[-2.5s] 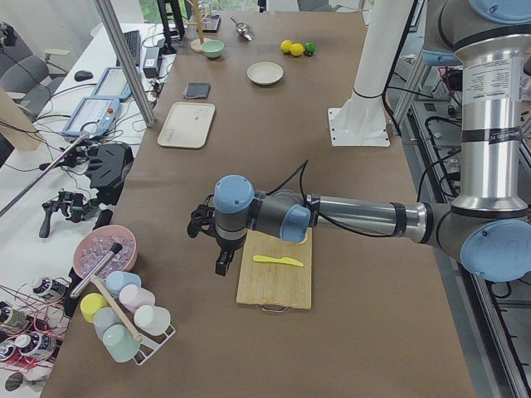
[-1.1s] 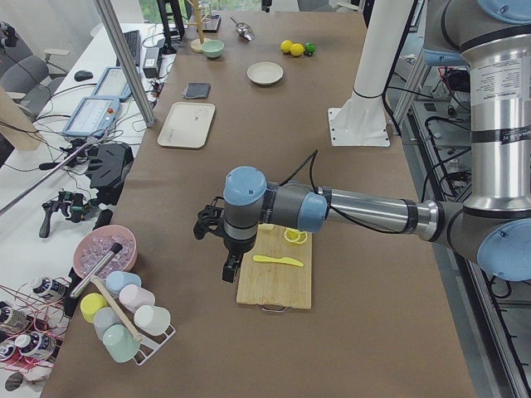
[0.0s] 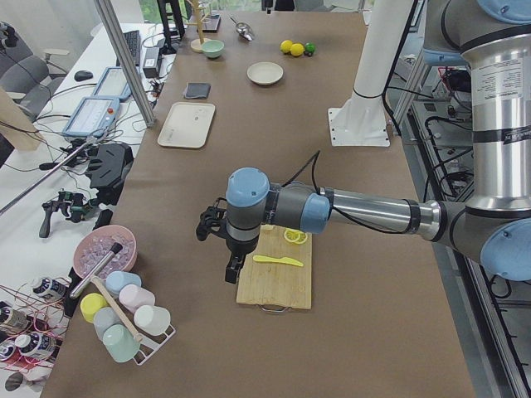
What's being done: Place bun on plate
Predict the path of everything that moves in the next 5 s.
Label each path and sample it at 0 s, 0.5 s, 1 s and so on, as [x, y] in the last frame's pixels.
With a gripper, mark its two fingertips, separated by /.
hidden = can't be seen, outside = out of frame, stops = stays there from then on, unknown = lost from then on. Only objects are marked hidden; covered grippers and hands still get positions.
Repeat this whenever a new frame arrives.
cream round plate: [265, 73] [265, 73] [265, 73] [265, 73] [265, 73] [265, 73] [264, 73] [263, 74] [261, 76] [256, 80] [256, 90]
robot's left gripper: [234, 280]/[244, 253] [234, 281]/[245, 253] [235, 280]/[246, 252] [235, 279]/[246, 252] [235, 280]/[246, 253] [237, 281]/[248, 254] [237, 282]/[248, 254] [238, 282]/[249, 255] [238, 281]/[248, 254] [237, 265]/[243, 238] [248, 240]/[250, 218]
robot's right gripper: [269, 14]/[267, 8] [270, 17]/[267, 11] [269, 20]/[266, 14] [262, 32]/[261, 27] [263, 49]/[263, 45] [263, 62]/[263, 57] [263, 67]/[264, 62] [264, 68]/[264, 67] [263, 68]/[263, 67] [257, 69]/[257, 69] [260, 80]/[260, 80]

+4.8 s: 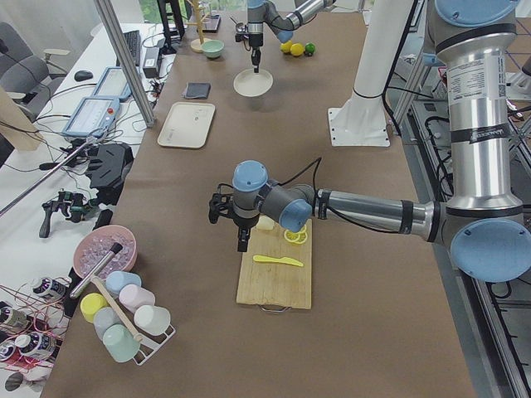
cream round plate: [253, 82] [260, 99] [263, 107] [265, 114] [266, 117] stops
small pale bun: [265, 223] [265, 223] [265, 223] [265, 223] [265, 223] [265, 223] [260, 206] [257, 186] [260, 162] [264, 137] [266, 117]
robot's left gripper: [243, 249]/[246, 225] [252, 233]/[254, 212] [259, 230]/[260, 212] [261, 229]/[262, 215] [263, 231]/[264, 219] [264, 228]/[265, 224] [263, 218]/[264, 217] [251, 183]/[251, 181] [254, 141]/[254, 140] [263, 123]/[263, 122] [266, 122]/[266, 120]
robot's right gripper: [257, 74]/[257, 74] [263, 90]/[264, 90] [269, 102]/[269, 102] [270, 106]/[270, 105] [270, 106]/[270, 106] [270, 107]/[270, 106] [267, 106]/[269, 103] [258, 94]/[263, 91] [251, 78]/[254, 74] [249, 67]/[251, 63] [251, 60]/[252, 55]

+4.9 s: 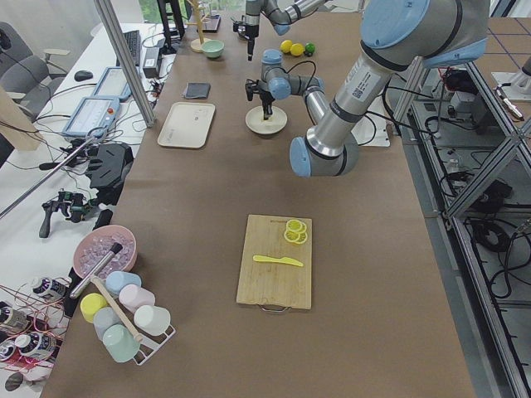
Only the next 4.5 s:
robot's left gripper: [266, 121]/[266, 119] [268, 124]/[266, 119] [268, 124]/[265, 112] [261, 121]/[259, 108] [238, 138]/[241, 123] [206, 212]/[219, 193] [206, 281]/[220, 254] [215, 283]/[227, 254] stops
robot's right gripper: [251, 62]/[252, 56] [251, 56]/[252, 51] [249, 52]/[250, 47] [247, 47]/[248, 42] [244, 32]/[244, 26] [243, 20]/[241, 13] [244, 21]/[243, 14] stops

